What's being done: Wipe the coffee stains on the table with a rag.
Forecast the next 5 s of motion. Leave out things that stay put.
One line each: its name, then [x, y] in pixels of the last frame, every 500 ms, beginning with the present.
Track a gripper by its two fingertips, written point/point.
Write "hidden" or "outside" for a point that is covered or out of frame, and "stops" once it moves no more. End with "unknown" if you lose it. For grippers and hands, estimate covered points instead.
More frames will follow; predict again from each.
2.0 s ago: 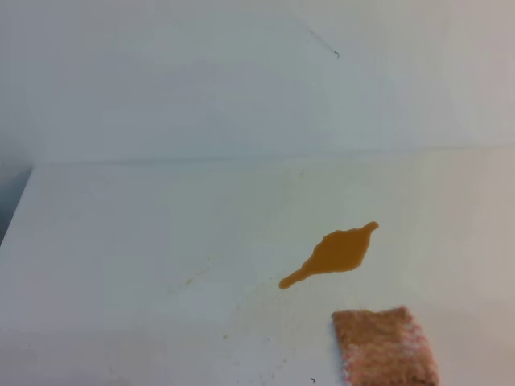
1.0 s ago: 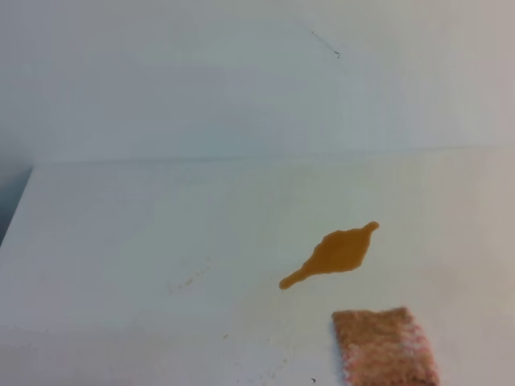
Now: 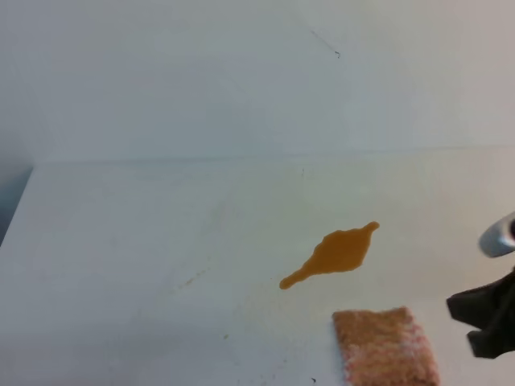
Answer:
brown and pink rag: [385, 349] [384, 348] [379, 338] [370, 316] [332, 304] [293, 291] [310, 274] [375, 268] [369, 279] [339, 274] [308, 270]
robot's right gripper: [468, 293]/[472, 290] [359, 354]/[396, 302] [365, 356]/[387, 322] [387, 256]/[391, 253] [419, 202]/[424, 200] [351, 226]/[355, 224] [275, 281]/[280, 278] [401, 255]/[407, 253] [282, 305]/[286, 302] [130, 322]/[136, 317] [183, 304]/[188, 300]

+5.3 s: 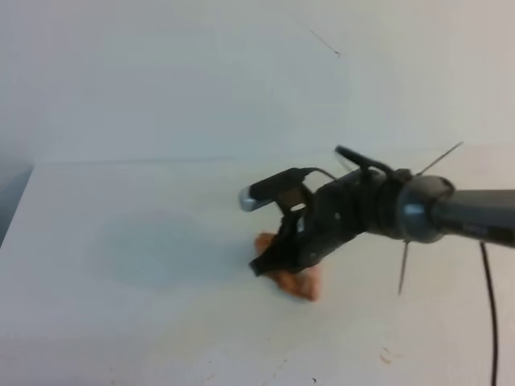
brown and pink rag: [290, 267] [392, 264] [375, 287] [367, 293] stops
robot's right gripper: [280, 257]/[285, 254] [394, 236]/[398, 235] [364, 235]/[391, 228] [459, 169]/[465, 166] outside outside outside outside outside outside outside

